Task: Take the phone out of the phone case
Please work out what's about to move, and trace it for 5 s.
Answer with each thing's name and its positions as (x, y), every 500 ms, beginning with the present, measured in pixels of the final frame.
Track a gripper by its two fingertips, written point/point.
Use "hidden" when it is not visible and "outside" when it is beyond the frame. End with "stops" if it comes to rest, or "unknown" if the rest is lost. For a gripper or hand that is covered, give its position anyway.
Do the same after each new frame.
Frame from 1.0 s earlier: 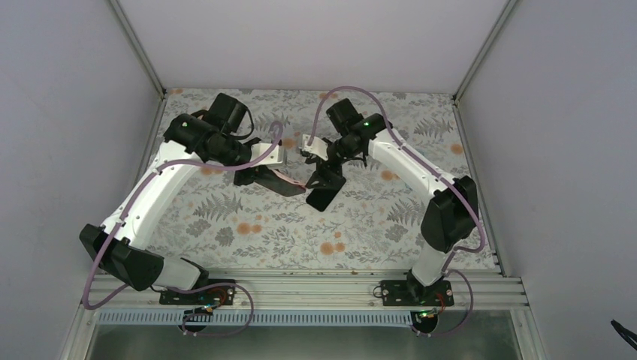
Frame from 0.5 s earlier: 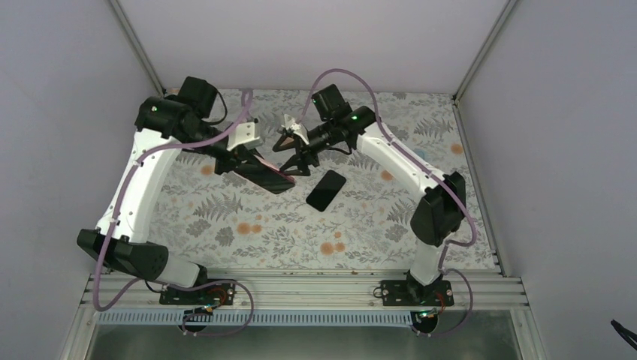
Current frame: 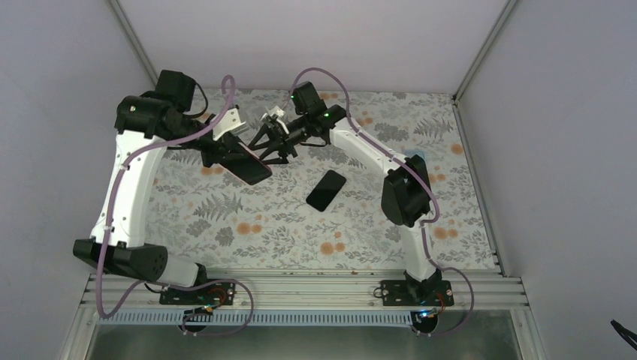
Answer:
black phone: (245, 163) (264, 138) (286, 94) (293, 57) (294, 45) (288, 46) (286, 49) (286, 50) (292, 41) (297, 44) (307, 54)
pink phone case: (245, 163) (264, 138) (286, 94) (294, 57) (295, 45) (289, 46) (287, 49) (287, 50) (293, 41) (297, 44) (307, 54)
robot's left gripper: (249, 150)/(250, 153) (250, 119)/(254, 137) (232, 49)/(254, 90) (272, 42)/(300, 76) (283, 51)/(310, 80) (286, 54)/(313, 80) (282, 55)/(311, 80) (279, 56)/(308, 80) (273, 52)/(301, 74) (280, 59)/(298, 67) (301, 71)/(311, 76)
robot's right gripper: (254, 164)/(247, 150) (255, 159)/(254, 158) (304, 99)/(304, 97) (308, 55)/(309, 54) (307, 54)/(308, 54) (302, 55)/(303, 54) (299, 59)/(300, 58) (299, 59)/(300, 59) (299, 56)/(300, 55) (299, 63)/(300, 62) (308, 75)/(309, 74)

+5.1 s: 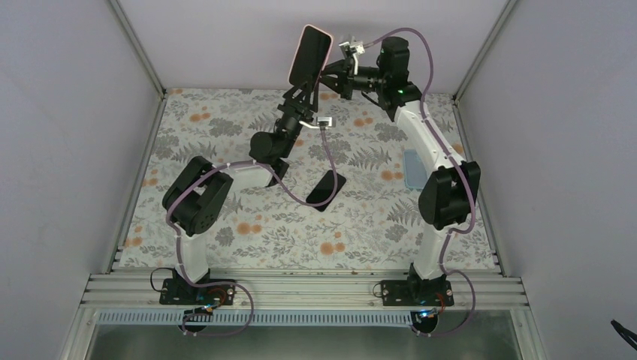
black phone: (311, 57) (312, 56) (312, 63) (307, 56) (303, 45) (302, 52) (283, 69) (225, 124) (234, 174) (249, 186) (257, 193)
pink phone case: (311, 57) (312, 56) (312, 63) (307, 55) (305, 44) (306, 50) (312, 61) (358, 111) (358, 151) (361, 159) (361, 161)
robot's left gripper: (308, 76)/(314, 79) (314, 79)/(316, 80) (313, 84)/(316, 86) (308, 73)/(311, 73) (283, 48)/(286, 48) (285, 57)/(286, 57) (274, 71)/(275, 71) (213, 128)/(214, 128) (225, 176)/(225, 178) (240, 180)/(235, 202) (271, 188)/(262, 220)
robot's right gripper: (312, 78)/(312, 77) (315, 78)/(315, 77) (315, 84)/(316, 83) (314, 70)/(315, 69) (308, 61)/(309, 60) (308, 70)/(309, 69) (320, 70)/(321, 69) (368, 122)/(369, 121) (367, 163)/(368, 163) (374, 166)/(382, 162) (384, 158)/(406, 144)

